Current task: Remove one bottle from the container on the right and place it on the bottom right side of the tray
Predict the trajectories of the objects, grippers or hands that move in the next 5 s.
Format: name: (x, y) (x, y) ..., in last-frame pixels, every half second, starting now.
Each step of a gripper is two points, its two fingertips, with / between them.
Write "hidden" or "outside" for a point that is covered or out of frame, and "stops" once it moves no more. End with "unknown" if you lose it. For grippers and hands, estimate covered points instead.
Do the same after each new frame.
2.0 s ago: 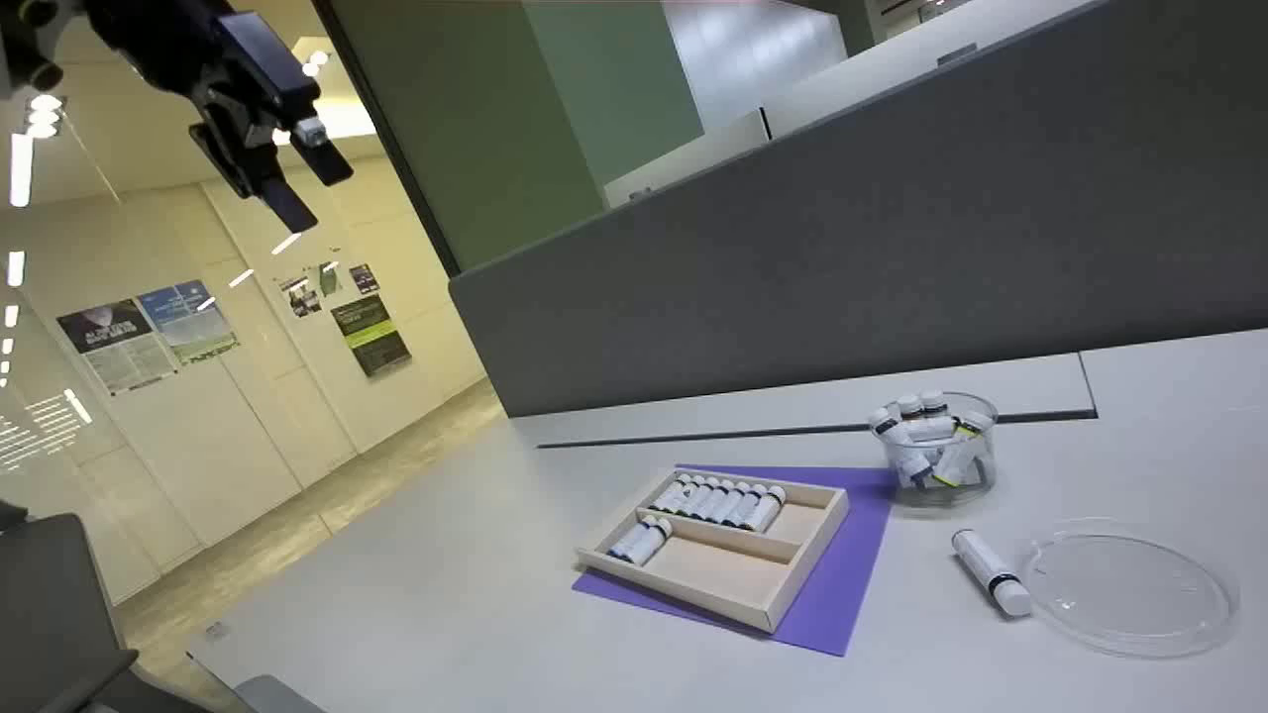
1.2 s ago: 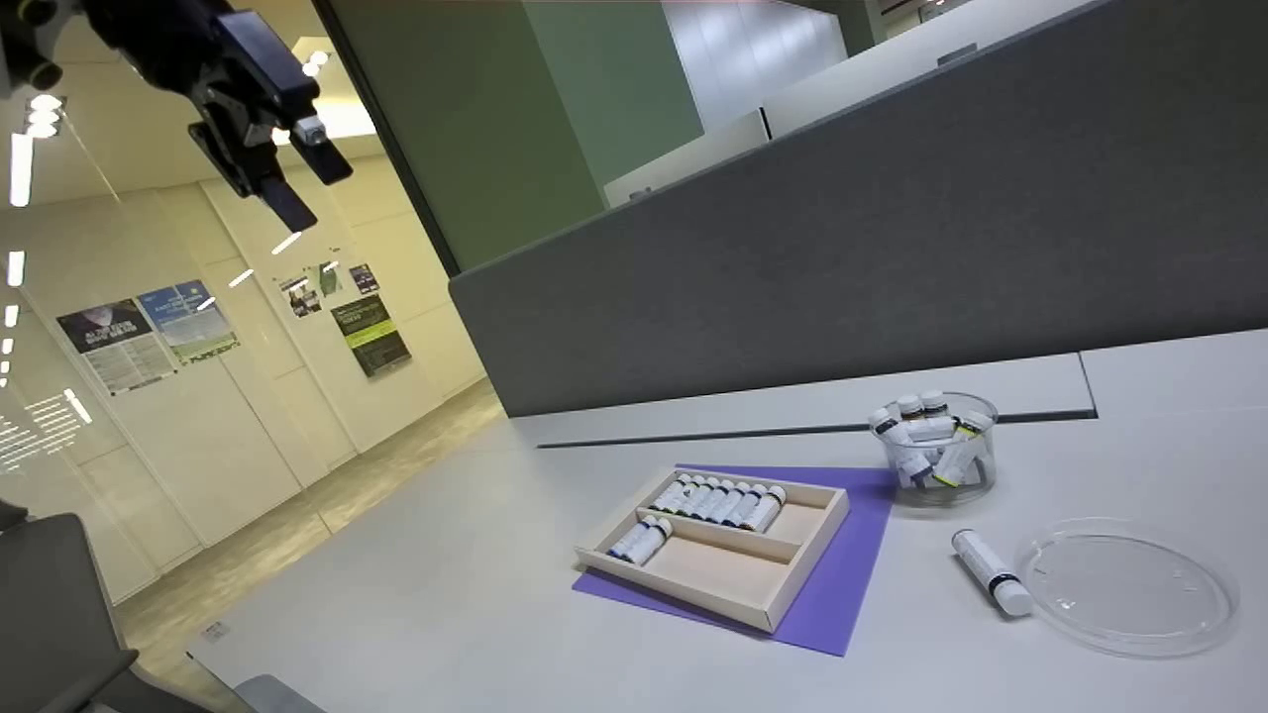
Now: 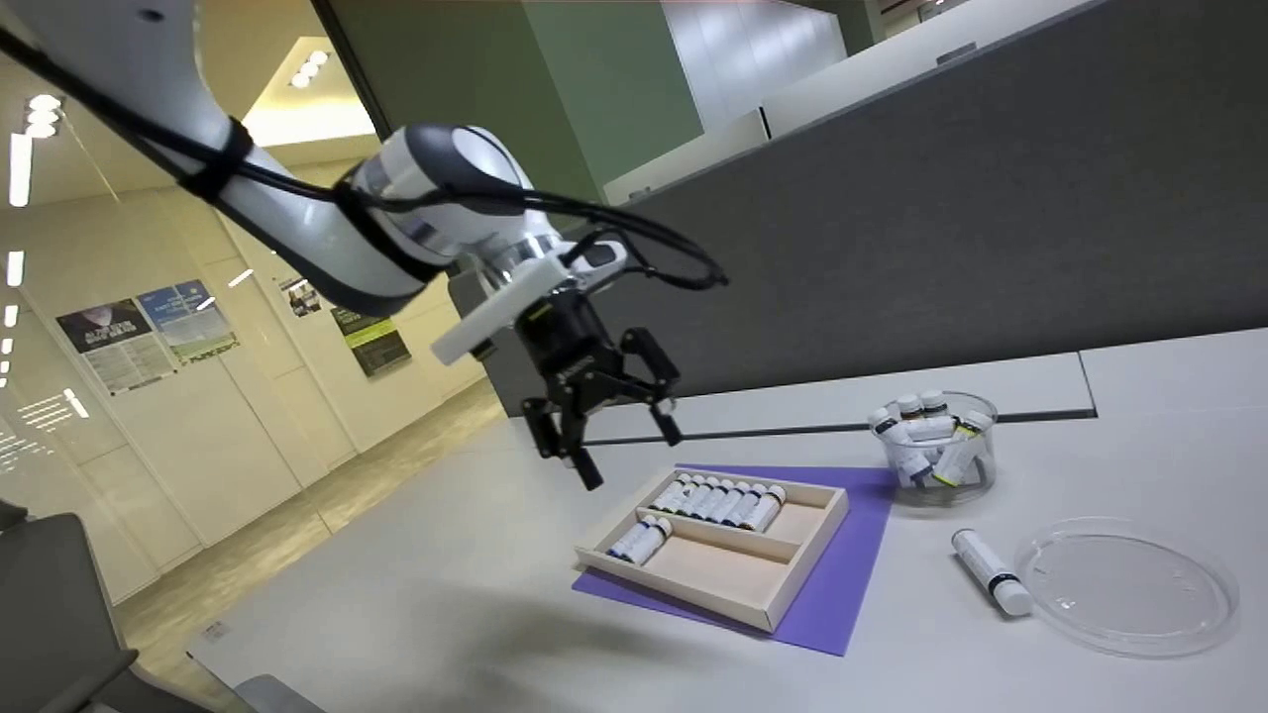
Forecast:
gripper: (675, 442)/(600, 483) (821, 402)/(754, 451) (818, 400)/(752, 449) (850, 366)/(774, 408) (935, 317)/(853, 369) (922, 347)/(841, 390) (910, 395)/(832, 430) (905, 410)/(826, 436) (890, 416)/(842, 429) (890, 416)/(873, 421) (892, 414)/(875, 419)

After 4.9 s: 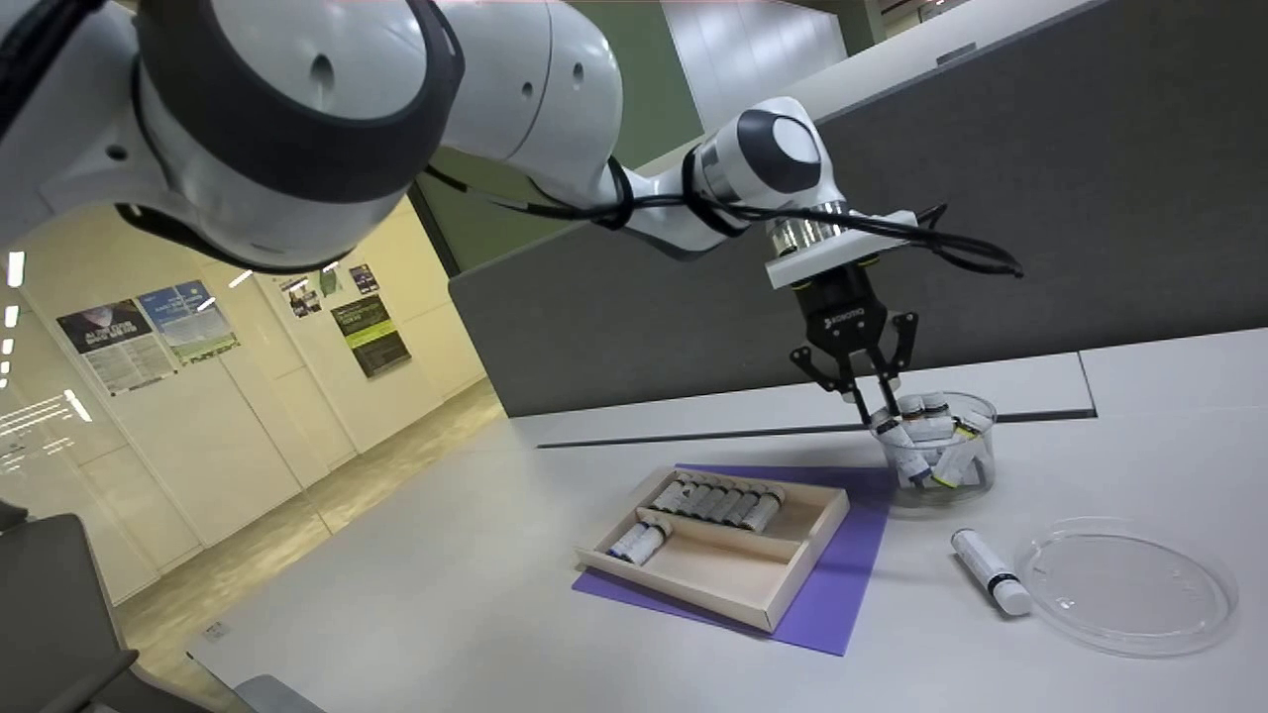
white bottle with dark band: (901, 446) (921, 412) (888, 382) (788, 408) (757, 445) (755, 474) (746, 458) (702, 459) (656, 473) (644, 503) (638, 525)
gripper: (890, 416)/(873, 421) (914, 380)/(896, 386) (879, 347)/(860, 352) (774, 375)/(758, 378) (748, 416)/(733, 419) (756, 448)/(741, 448) (749, 432)/(734, 433) (707, 413)/(692, 414) (659, 445)/(644, 445) (642, 479)/(627, 478) (642, 495)/(627, 493)

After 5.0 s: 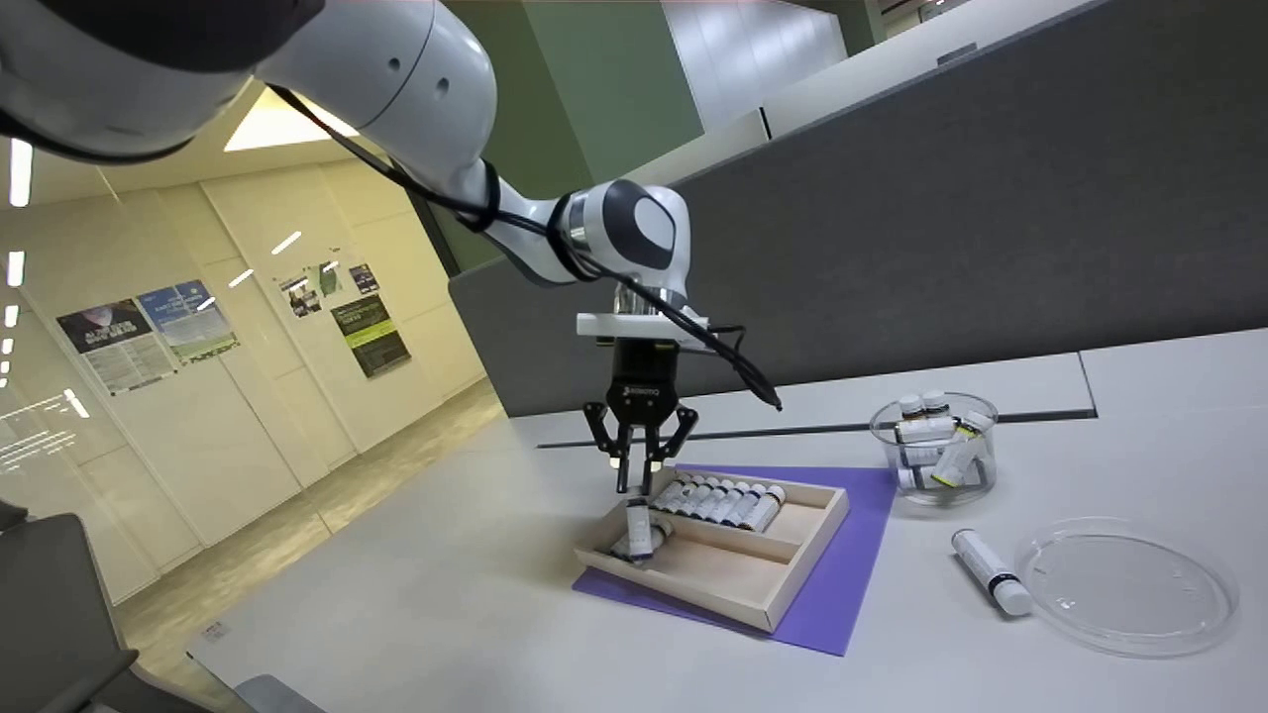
white bottle with dark band: (638, 525) (643, 533) (646, 535) (660, 535) stops
gripper: (642, 495)/(627, 493) (647, 501)/(632, 499) (648, 502)/(633, 500) (690, 505)/(638, 501) (729, 493)/(710, 494) (727, 475)/(727, 475) (696, 475)/(696, 475) (680, 487)/(680, 487) (678, 494)/(678, 494) (670, 502)/(670, 502) (660, 506)/(660, 506)

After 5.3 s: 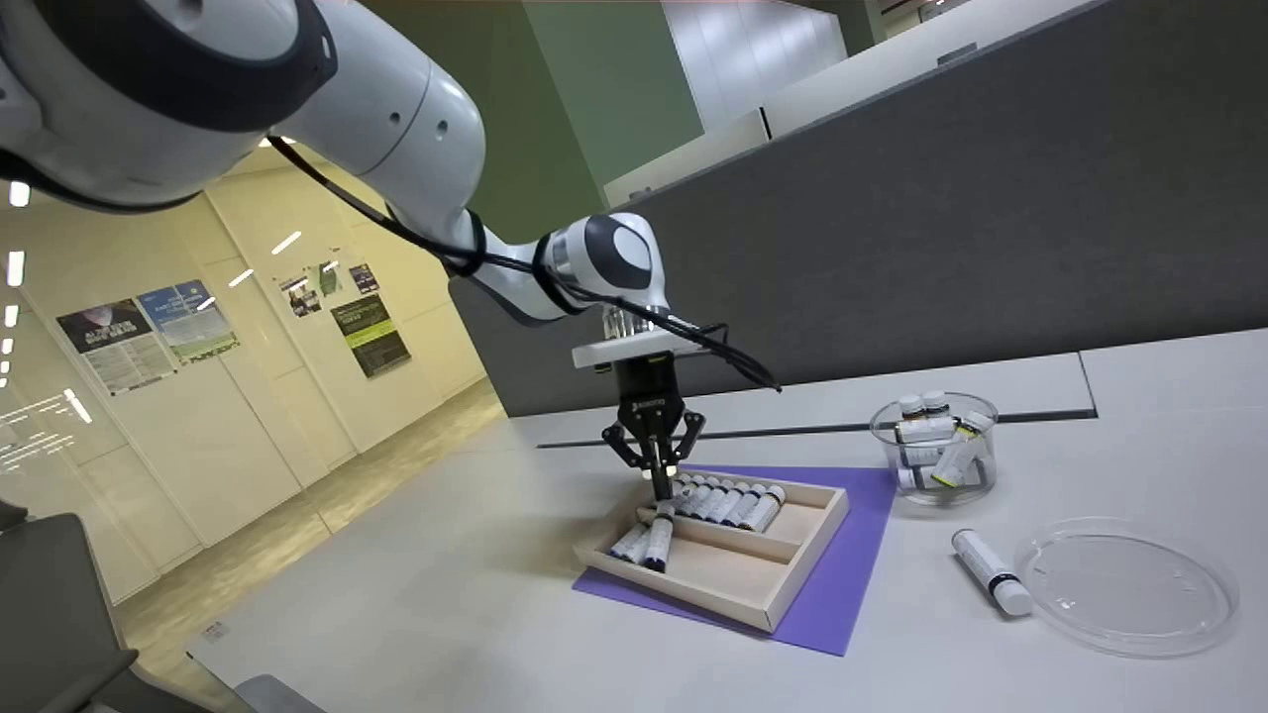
gripper: (665, 499)/(665, 499) (670, 494)/(670, 494) (659, 502)/(659, 502) (649, 501)/(649, 501) (647, 505)/(647, 505) (653, 514)/(653, 514) (670, 509)/(670, 509) (684, 492)/(684, 492) (657, 475)/(657, 475) (634, 498)/(634, 498) (650, 523)/(650, 523)

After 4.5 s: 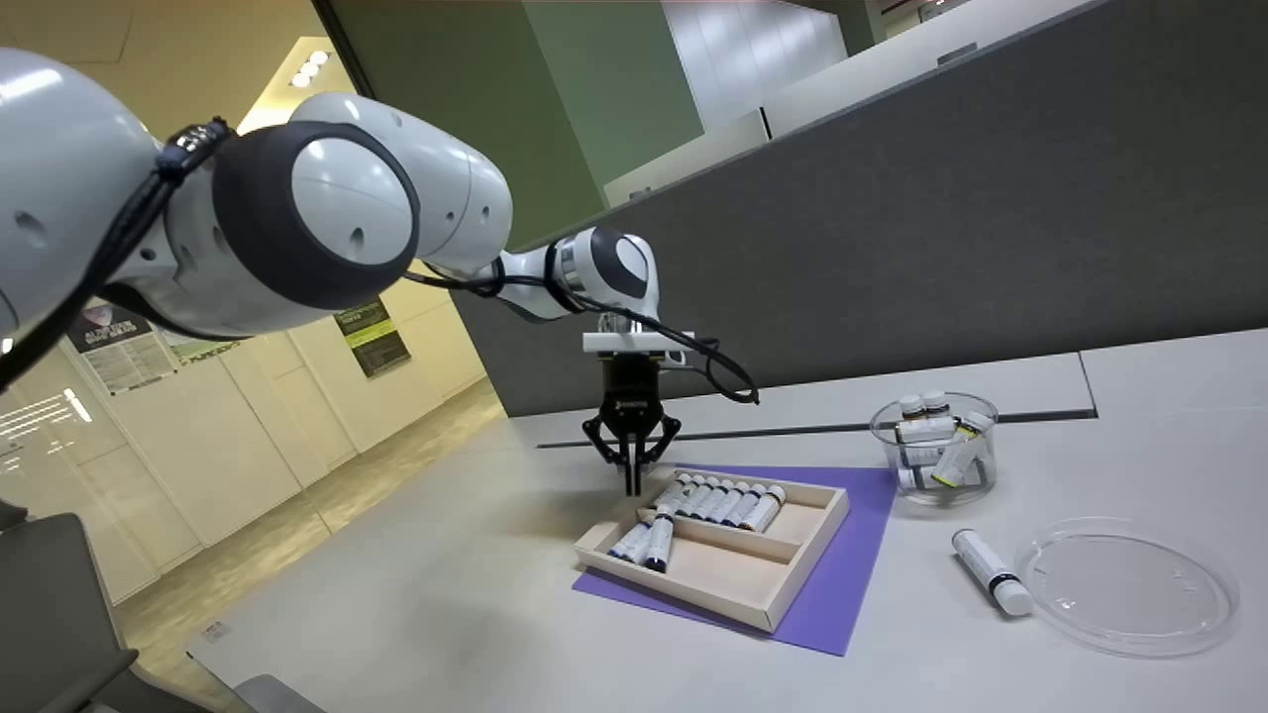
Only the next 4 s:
white bottle with dark band: (660, 537) (673, 540) (686, 542) (699, 545) (711, 549) (722, 553) (733, 557) (746, 561) (755, 569)
gripper: (634, 495)/(634, 495) (649, 523)/(649, 523) (681, 518)/(681, 518) (707, 496)/(707, 496) (737, 490)/(737, 490) (730, 503)/(730, 503) (722, 516)/(722, 516) (757, 521)/(757, 521) (770, 531)/(770, 531)

